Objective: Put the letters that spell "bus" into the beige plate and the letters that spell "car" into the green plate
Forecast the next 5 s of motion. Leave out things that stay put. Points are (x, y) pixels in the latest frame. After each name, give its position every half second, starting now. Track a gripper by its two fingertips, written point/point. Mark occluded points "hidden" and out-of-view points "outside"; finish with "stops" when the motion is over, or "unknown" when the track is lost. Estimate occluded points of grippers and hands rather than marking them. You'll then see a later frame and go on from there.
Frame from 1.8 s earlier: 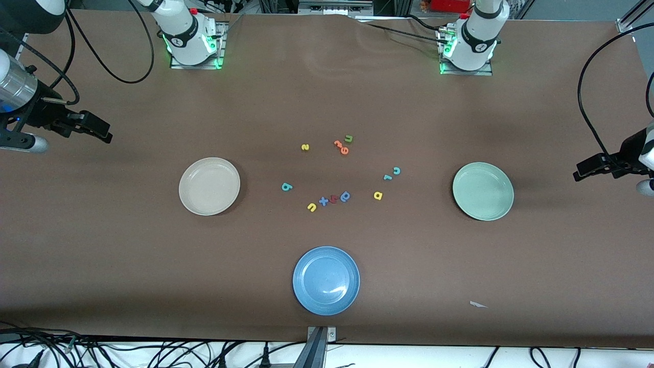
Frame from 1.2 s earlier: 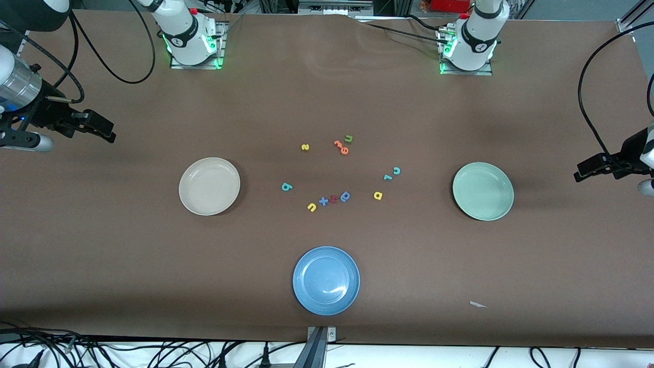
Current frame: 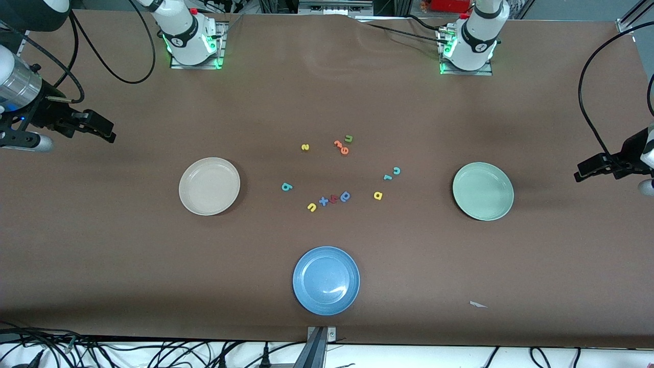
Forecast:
robot's left gripper: (577, 178)/(612, 176) (577, 178)/(612, 176) (576, 178)/(612, 176) (576, 178)/(612, 175) (576, 178)/(612, 175) (575, 178)/(611, 176) (576, 178)/(611, 176) (575, 178)/(611, 176) (575, 178)/(611, 176) (571, 178)/(606, 176) (549, 183)/(582, 182)

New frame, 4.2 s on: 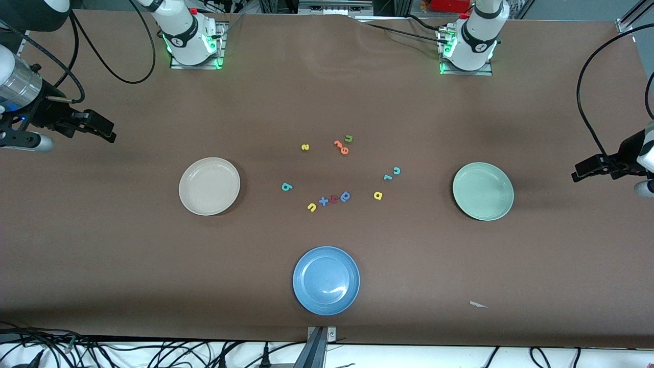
robot's left gripper: (574, 178)/(610, 176) (564, 180)/(599, 178) (515, 187)/(546, 185) (458, 186)/(487, 183) (421, 182)/(449, 178) (400, 179)/(422, 176) (392, 175)/(413, 172) (390, 172)/(407, 170) (388, 171)/(404, 168) stops
robot's right gripper: (75, 135)/(112, 139) (75, 135)/(112, 139) (80, 133)/(117, 137) (151, 135)/(187, 137) (217, 155)/(248, 156) (247, 172)/(275, 164) (275, 183)/(295, 170) (277, 189)/(289, 179) (281, 189)/(287, 184) (281, 190)/(287, 185) (266, 194)/(272, 189)

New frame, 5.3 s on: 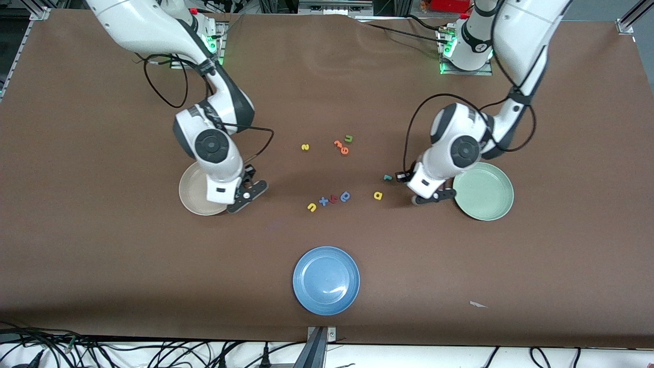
robot's left gripper: (402, 179)/(408, 178) (471, 189)/(478, 187) (500, 190)/(507, 189) (495, 193)/(516, 191) (504, 201)/(532, 198) (511, 201)/(541, 198) (481, 198)/(510, 193) (434, 186)/(461, 181) (394, 182)/(418, 175) (380, 179)/(403, 174) (378, 181)/(400, 175)
robot's right gripper: (235, 192)/(242, 187) (201, 187)/(208, 182) (208, 184)/(226, 172) (258, 154)/(279, 149) (287, 142)/(305, 145) (299, 142)/(313, 144) (296, 146)/(310, 147) (299, 147)/(308, 147) (299, 148)/(306, 149) (269, 161)/(277, 160) (227, 179)/(235, 177)

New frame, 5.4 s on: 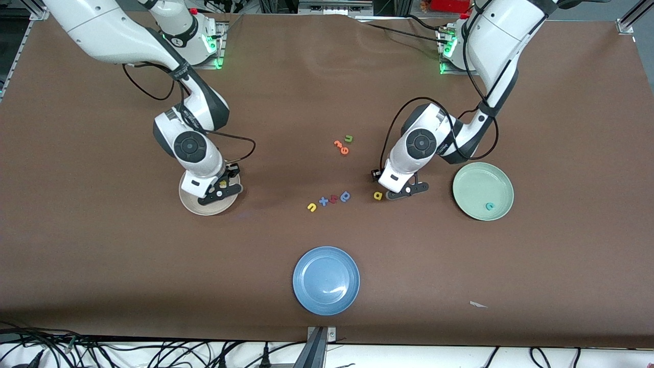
robot's left gripper: (378, 179)/(395, 175) (380, 181)/(397, 177) (384, 181)/(391, 179) (386, 181)/(390, 180) (386, 177)/(392, 175) (385, 170)/(392, 168) (384, 167)/(392, 165) (382, 166)/(390, 163) (382, 165)/(389, 162) (384, 165)/(388, 163) (410, 180)/(415, 178)
robot's right gripper: (219, 183)/(226, 180) (213, 185)/(236, 177) (219, 188)/(246, 178) (247, 197)/(273, 181) (278, 210)/(298, 189) (304, 209)/(314, 187) (302, 213)/(309, 191) (308, 215)/(313, 194) (310, 215)/(314, 196) (311, 213)/(314, 199) (312, 212)/(314, 202)

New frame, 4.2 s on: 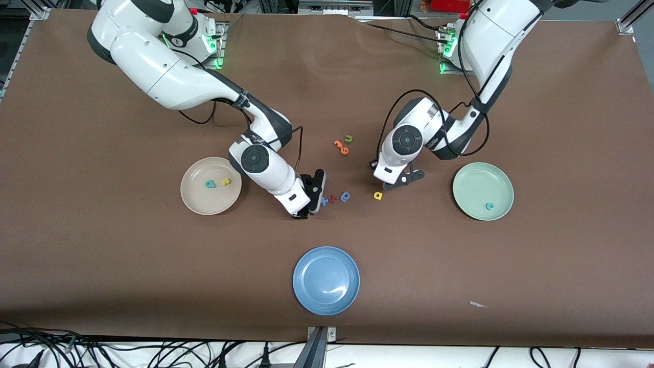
robot's left gripper: (383, 164)/(388, 163) (387, 171)/(392, 169) (439, 187)/(444, 185) (480, 193)/(485, 191) (475, 194)/(487, 192) (440, 198)/(467, 189) (390, 204)/(413, 192) (372, 199)/(395, 189) (373, 197)/(389, 190) stops
robot's right gripper: (311, 214)/(314, 198) (311, 213)/(314, 200) (313, 211)/(314, 204) (303, 215)/(305, 207) (262, 213)/(266, 205) (243, 211)/(247, 203) (220, 211)/(225, 203) (196, 190)/(201, 184) (190, 193)/(204, 178) (173, 187)/(196, 169) (133, 172)/(166, 161)

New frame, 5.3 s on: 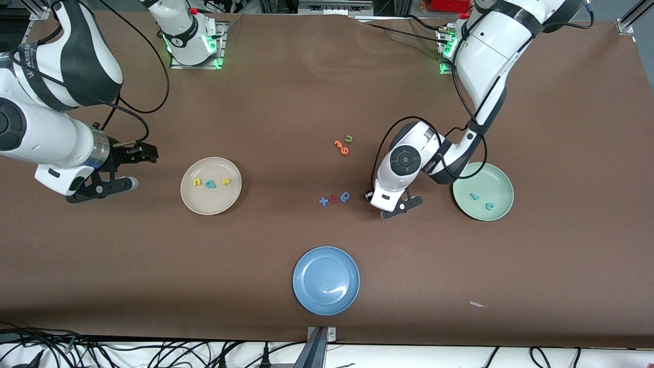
robot's left gripper: (375, 197)/(384, 193) (376, 198)/(383, 195) (388, 207)/(396, 203) (455, 201)/(465, 198) (487, 191)/(496, 190) (480, 193)/(507, 189) (497, 206)/(526, 200) (527, 209)/(560, 203) (543, 200)/(578, 196) (559, 198)/(597, 196) (558, 193)/(597, 192)
robot's right gripper: (118, 168)/(153, 160) (95, 153)/(131, 151) (63, 132)/(102, 133) (63, 126)/(102, 127) (71, 127)/(110, 126) (70, 131)/(109, 131) (73, 138)/(112, 137) (76, 137)/(115, 136) (84, 138)/(123, 136) (80, 155)/(120, 153) (60, 143)/(101, 143)

